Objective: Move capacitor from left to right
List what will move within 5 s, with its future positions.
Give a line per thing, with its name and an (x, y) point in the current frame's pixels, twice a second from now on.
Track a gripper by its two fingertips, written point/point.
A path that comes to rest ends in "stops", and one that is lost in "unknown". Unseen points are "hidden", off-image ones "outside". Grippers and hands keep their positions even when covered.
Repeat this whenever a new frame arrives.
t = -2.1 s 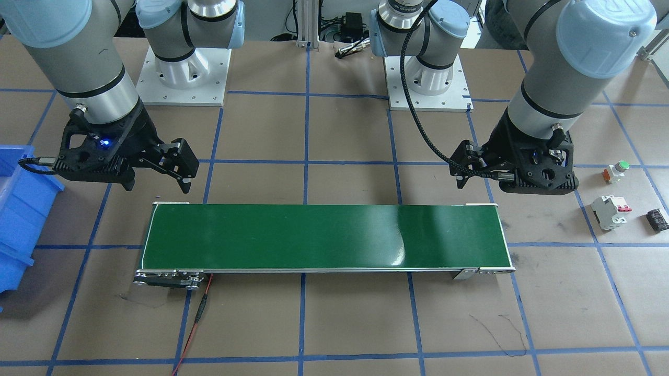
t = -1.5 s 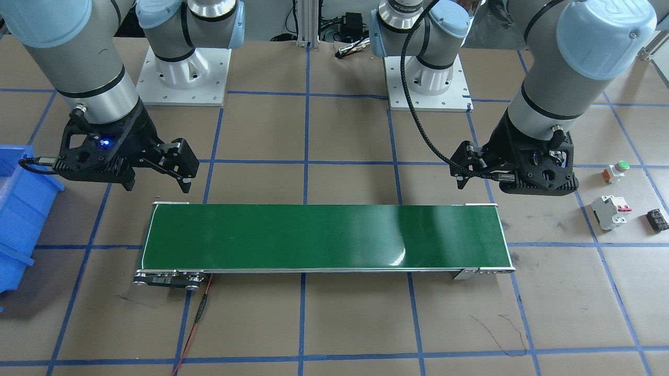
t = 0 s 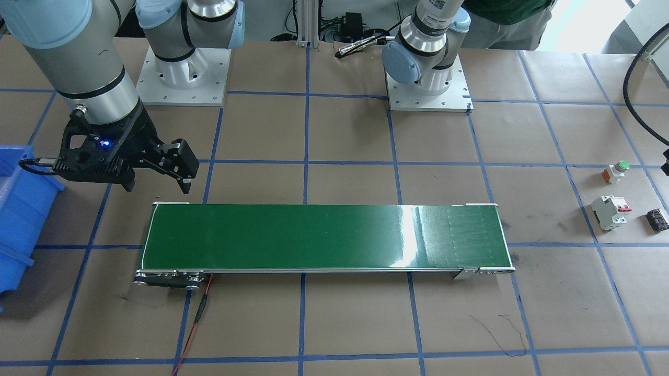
robot's left gripper: outside/(665, 173) outside outside outside outside/(655, 209) outside/(641, 210) outside/(641, 209) outside/(643, 215) outside/(641, 219) stops
robot's right gripper: (186, 189)/(135, 186) (185, 187)/(133, 184) (178, 183)/(125, 180) (176, 181)/(122, 177) (173, 173)/(117, 170) (176, 159)/(122, 155) (178, 154)/(125, 151) (176, 158)/(123, 154) (173, 159)/(119, 154) stops

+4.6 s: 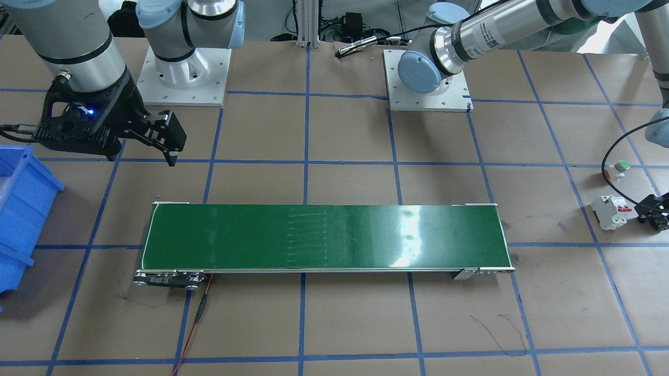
dark cylindrical capacitor: (657, 220) (657, 220) (657, 220) (659, 220) hidden hidden hidden (526, 246) (507, 246) (489, 245) (480, 244)
robot's left gripper: (667, 221)/(640, 222) (668, 220)/(642, 222) (665, 222)/(645, 222) (662, 222)/(650, 222) outside outside/(654, 224) (605, 247)/(590, 250) (527, 244)/(514, 247) (497, 239)/(484, 242) (487, 239)/(474, 242) (478, 242)/(464, 245)

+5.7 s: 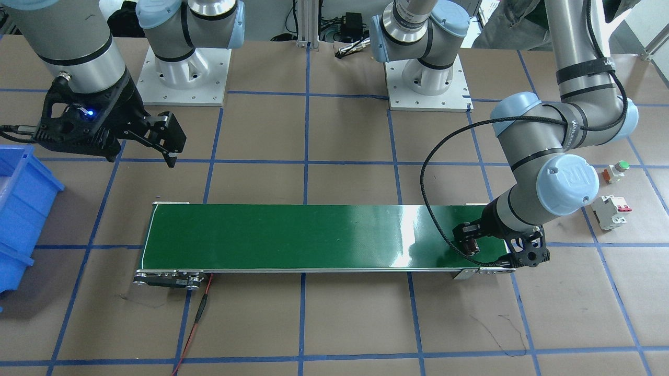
dark cylindrical capacitor: (469, 244) (452, 243) (434, 242) (416, 242) (398, 242) (380, 242) (362, 242) (344, 242) (327, 242) (309, 242) (291, 242)
robot's left gripper: (483, 234)/(462, 238) (512, 216)/(473, 225) (532, 211)/(490, 221) (568, 193)/(526, 205) (562, 184)/(516, 194) (537, 188)/(487, 195) (523, 181)/(472, 186) (510, 185)/(461, 192) (505, 203)/(458, 213) (488, 195)/(442, 201) (478, 188)/(432, 191)
robot's right gripper: (171, 163)/(117, 158) (171, 163)/(117, 158) (172, 164)/(117, 159) (173, 174)/(119, 170) (176, 190)/(121, 191) (183, 198)/(131, 201) (206, 202)/(159, 209) (213, 208)/(168, 215) (212, 215)/(169, 221) (213, 219)/(172, 224) (214, 222)/(173, 228)

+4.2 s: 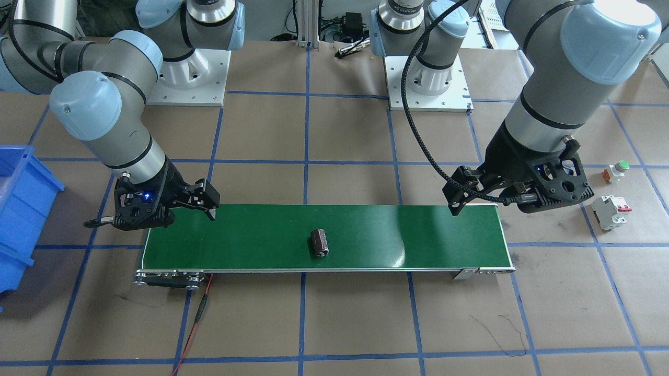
dark cylindrical capacitor: (320, 242) (302, 242) (283, 242) (265, 242) (247, 242) (228, 242) (208, 243) (198, 242) (162, 232) (102, 217) (47, 203)
robot's left gripper: (501, 202)/(454, 211) (480, 192)/(434, 196) (478, 184)/(432, 188) (485, 180)/(438, 184) stops
robot's right gripper: (212, 216)/(170, 222) (213, 220)/(172, 226) (217, 226)/(176, 233) (224, 229)/(184, 237) (225, 229)/(185, 237) (225, 231)/(186, 238) (224, 238)/(187, 245) (212, 242)/(194, 245) (197, 236)/(183, 238) (136, 215)/(120, 216) (57, 201)/(40, 202)

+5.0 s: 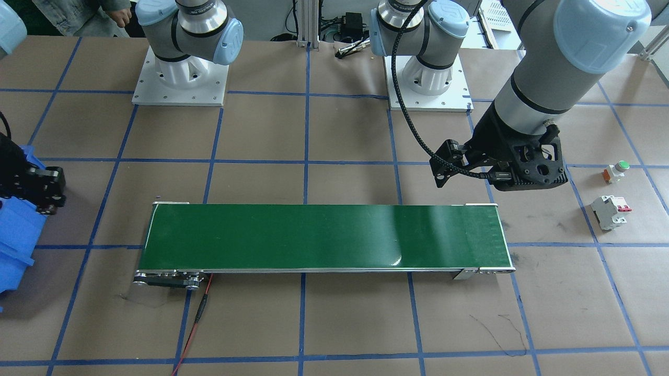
robot's right gripper: (66, 202)/(49, 203) outside outside outside outside outside (0, 227)/outside outside outside outside (60, 191)/(4, 188)

